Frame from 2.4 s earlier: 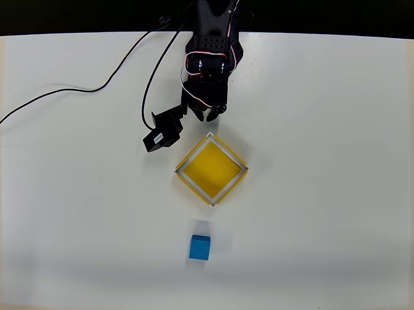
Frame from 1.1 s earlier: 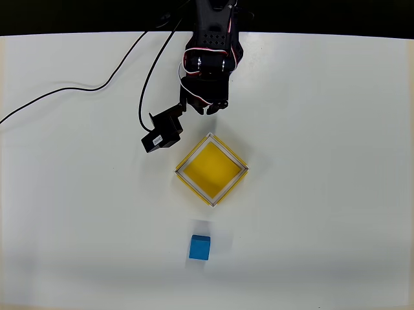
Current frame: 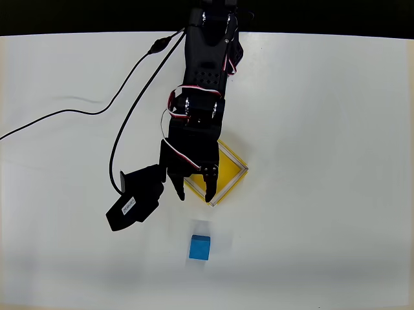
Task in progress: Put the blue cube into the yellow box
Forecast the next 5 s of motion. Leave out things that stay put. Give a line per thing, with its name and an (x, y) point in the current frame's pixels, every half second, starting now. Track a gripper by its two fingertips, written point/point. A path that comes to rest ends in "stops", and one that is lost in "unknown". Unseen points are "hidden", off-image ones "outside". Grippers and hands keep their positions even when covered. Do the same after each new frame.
blue cube: (200, 247) (200, 247) (200, 247) (200, 247) (200, 247) (200, 247) (199, 247) (197, 247) (204, 249) (225, 224) (228, 199)
gripper: (185, 202)/(203, 204) (173, 246)/(207, 251) (168, 256)/(201, 263) (171, 254)/(203, 260) (183, 257)/(214, 261) (187, 256)/(216, 261) (188, 252)/(208, 254) (189, 252)/(206, 253) (192, 262)/(210, 262) (223, 242)/(243, 239) (217, 207)/(236, 205)

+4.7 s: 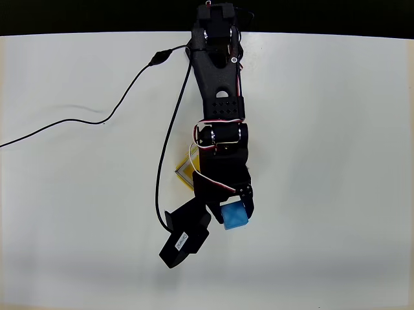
blue cube: (234, 214) (224, 188) (218, 173) (213, 171) stops
gripper: (224, 225)/(244, 221) (213, 195)/(232, 193) (208, 179)/(226, 178) (203, 178)/(221, 177) (201, 172)/(218, 172) (199, 175)/(221, 175) (197, 191)/(221, 189) (200, 166)/(205, 166) (203, 137)/(203, 137) (204, 120)/(204, 120) (205, 121)/(205, 121)

